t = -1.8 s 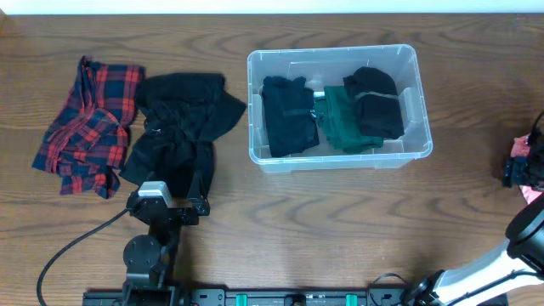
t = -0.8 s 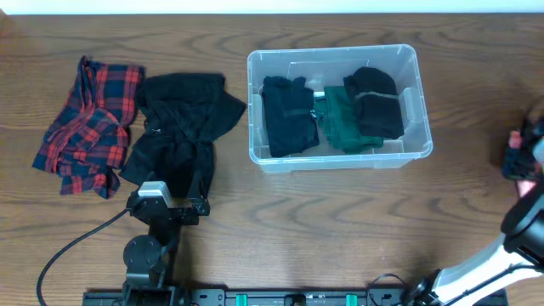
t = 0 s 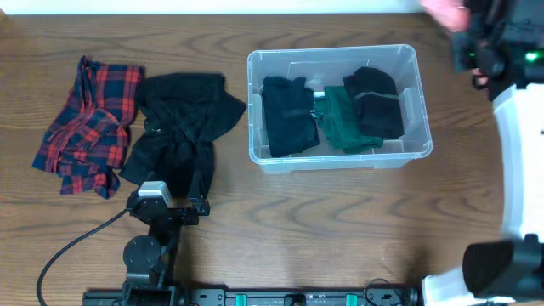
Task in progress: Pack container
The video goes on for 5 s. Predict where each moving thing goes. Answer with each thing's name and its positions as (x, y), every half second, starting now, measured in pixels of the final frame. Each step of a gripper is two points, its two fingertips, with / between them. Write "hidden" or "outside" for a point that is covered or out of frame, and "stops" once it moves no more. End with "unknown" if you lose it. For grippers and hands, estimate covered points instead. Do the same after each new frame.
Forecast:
pink cloth: (461, 32) (327, 53) (307, 84) (295, 99) (294, 113) (300, 111) (303, 110) stops
robot's right gripper: (470, 34)/(471, 34) (354, 49)/(354, 49) (325, 76)/(326, 75) (315, 94)/(320, 85) (292, 126)/(303, 108) (305, 95)/(305, 95) (307, 115)/(307, 115) (307, 96)/(313, 93) (337, 93)/(342, 91) (338, 105)/(340, 104) (345, 100)/(360, 96)

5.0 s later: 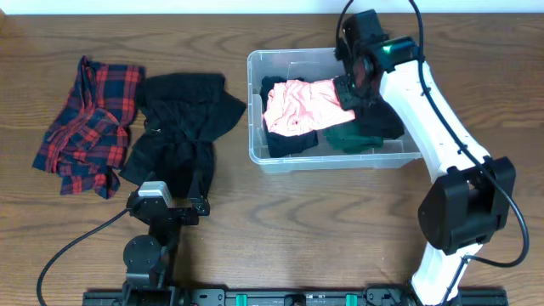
robot's left gripper: (154, 174)/(197, 172) (154, 174)/(197, 172) (154, 174)/(197, 172) (154, 174)/(197, 172) (154, 173)/(197, 171) (163, 172)/(204, 173) (147, 157)/(193, 152) (135, 125)/(188, 129) (156, 118)/(201, 121) (150, 129)/(190, 126) (159, 131)/(197, 130)
robot's right gripper: (345, 100)/(360, 96) (366, 104)/(377, 103) (358, 115)/(369, 113) (354, 88)/(398, 83) (435, 65)/(482, 76) (463, 80)/(508, 97) stops

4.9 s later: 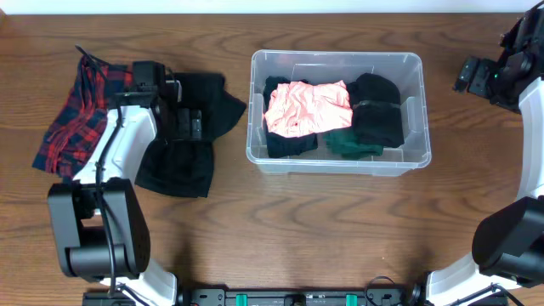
large black garment: (180, 132) (180, 132) (187, 120) (198, 101) (210, 82) (246, 76) (298, 77) (331, 84) (335, 100) (334, 108) (334, 110)
robot's left gripper: (158, 132)/(197, 131) (159, 127)/(198, 128) (178, 131)/(180, 131) (171, 123)/(173, 124) (170, 78)/(172, 79) (274, 62)/(275, 64) (327, 74)/(328, 75) (322, 70)/(323, 71) (329, 91)/(330, 92) (321, 78)/(343, 103) (344, 64)/(348, 67)

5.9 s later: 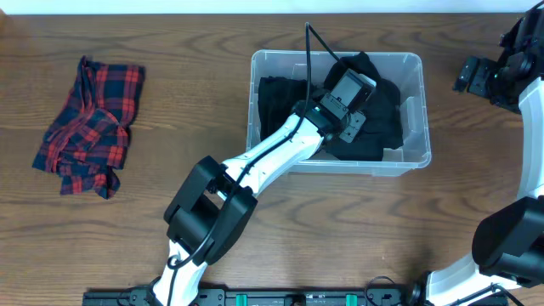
robot's left gripper: (345, 116)/(345, 117) (328, 89)/(334, 91) (307, 95)/(312, 97) (307, 101)/(311, 103) (297, 94)/(314, 101) (175, 86)/(211, 86) (118, 111)/(155, 112) (106, 110)/(142, 116) (103, 116)/(136, 124) (94, 121)/(127, 127) (104, 125)/(118, 128)

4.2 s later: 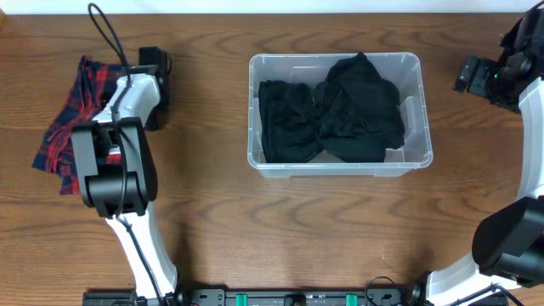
red plaid shirt: (92, 127) (92, 127) (93, 126) (108, 111) (166, 61) (272, 55) (315, 83) (321, 104) stops
robot's left gripper: (95, 119)/(129, 126) (97, 121)/(126, 127) (105, 126)/(114, 128) (117, 105)/(120, 105) (139, 52)/(144, 53) (259, 53)/(263, 55) (310, 93)/(313, 96) (324, 110)/(326, 113) (320, 106)/(339, 125) (321, 113)/(346, 130) (326, 72)/(353, 82)

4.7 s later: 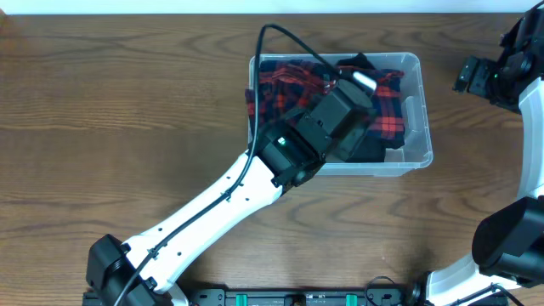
large black garment: (332, 114) (332, 114) (332, 114) (333, 115) (335, 120) (336, 123) (336, 122) (338, 117) (334, 114) (307, 113) (290, 114)
red plaid shirt: (321, 105) (323, 103) (324, 102) (325, 102) (327, 109) (328, 112) (329, 111) (330, 107) (326, 104) (300, 104) (282, 104)
clear plastic bin: (340, 114) (340, 114) (340, 114) (340, 115) (341, 120) (341, 122) (342, 121) (344, 116) (341, 113) (314, 112) (296, 113)
robot's left gripper: (330, 105)/(357, 121) (318, 81)/(343, 88) (318, 96)/(343, 101) (319, 96)/(345, 101) (323, 104)/(351, 110) (329, 101)/(359, 107) (337, 121)/(364, 128) (341, 117)/(368, 124) (323, 117)/(353, 123) (291, 116)/(325, 124) (285, 115)/(324, 125)

